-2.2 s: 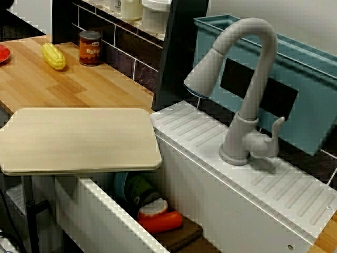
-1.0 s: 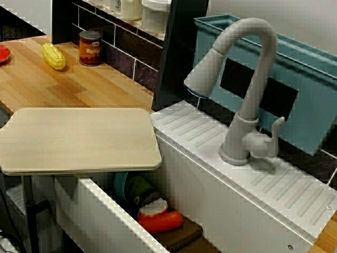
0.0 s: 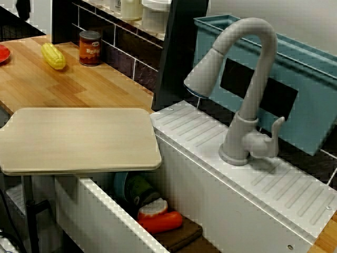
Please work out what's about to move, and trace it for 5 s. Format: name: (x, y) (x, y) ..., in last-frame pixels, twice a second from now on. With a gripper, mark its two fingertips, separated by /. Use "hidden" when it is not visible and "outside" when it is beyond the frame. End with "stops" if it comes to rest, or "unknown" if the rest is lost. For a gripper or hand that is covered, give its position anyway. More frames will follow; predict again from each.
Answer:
black robot gripper: (0, 20)/(24, 20) (11, 30)/(38, 30) (22, 40)/(51, 39) (29, 47)/(59, 45) (35, 51)/(63, 49) (40, 56)/(67, 54) (43, 57)/(69, 55) (45, 57)/(70, 56) (46, 55)/(67, 54) (45, 55)/(65, 54) (40, 58)/(61, 58)

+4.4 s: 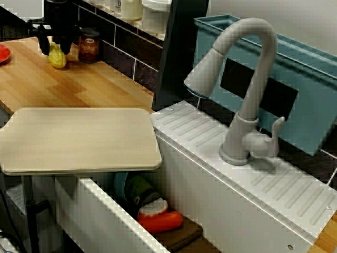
yellow toy corn cob: (57, 55) (52, 58) (47, 59) (43, 57) (45, 53) (49, 55) (53, 56) (60, 61) (66, 66) (69, 71) (71, 77)
black robot gripper: (46, 55)/(66, 54) (41, 58)/(62, 57) (36, 59)/(57, 58) (31, 57)/(54, 56) (32, 54)/(55, 53) (37, 55)/(60, 56) (43, 52)/(65, 57) (50, 55)/(70, 62) (58, 61)/(75, 69) (63, 64)/(76, 76) (67, 69)/(76, 83)

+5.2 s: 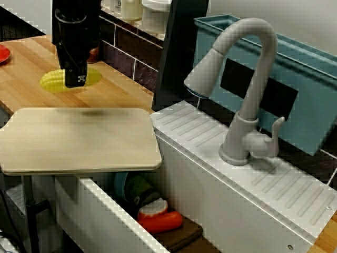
yellow toy corn cob: (71, 80) (70, 92) (72, 103) (80, 110) (88, 120) stops
black robot gripper: (67, 71)/(75, 86) (67, 84)/(72, 102) (69, 95)/(74, 113) (78, 102)/(83, 120) (86, 111)/(92, 128) (86, 110)/(91, 130) (84, 107)/(90, 130) (73, 86)/(82, 106) (62, 65)/(73, 83) (60, 57)/(73, 74) (57, 53)/(72, 67)

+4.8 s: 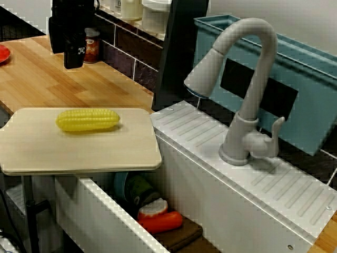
black robot gripper: (60, 53)/(73, 68) (54, 53)/(69, 67) (46, 51)/(64, 62) (35, 45)/(57, 52) (26, 36)/(49, 43) (19, 28)/(43, 32) (23, 28)/(47, 34) (31, 25)/(56, 30) (39, 21)/(65, 27) (49, 16)/(76, 22) (63, 13)/(89, 18)

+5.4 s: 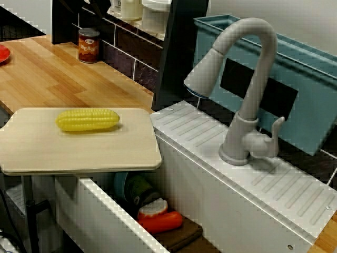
black robot gripper: (75, 13)/(102, 17) (86, 9)/(112, 14) (91, 3)/(116, 6) (91, 0)/(116, 2) (94, 2)/(118, 4) outside outside outside (99, 3)/(120, 0) (100, 2)/(119, 2) (101, 1)/(117, 3)

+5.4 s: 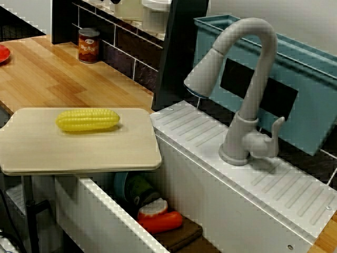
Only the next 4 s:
black robot gripper: (101, 1)/(116, 4) (100, 0)/(115, 2) outside outside (104, 0)/(118, 3) (107, 0)/(121, 7) (111, 3)/(124, 12) (113, 7)/(126, 17) (115, 10)/(130, 20)

